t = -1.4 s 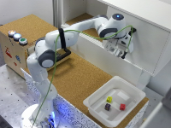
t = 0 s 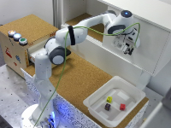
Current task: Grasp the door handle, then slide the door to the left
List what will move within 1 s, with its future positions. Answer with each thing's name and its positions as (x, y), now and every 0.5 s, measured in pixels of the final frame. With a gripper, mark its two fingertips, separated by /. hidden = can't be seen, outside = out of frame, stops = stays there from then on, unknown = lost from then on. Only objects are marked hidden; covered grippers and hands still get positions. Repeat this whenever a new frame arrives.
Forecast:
gripper: (132, 47)/(123, 42) (132, 46)/(123, 41) (131, 44)/(122, 39)

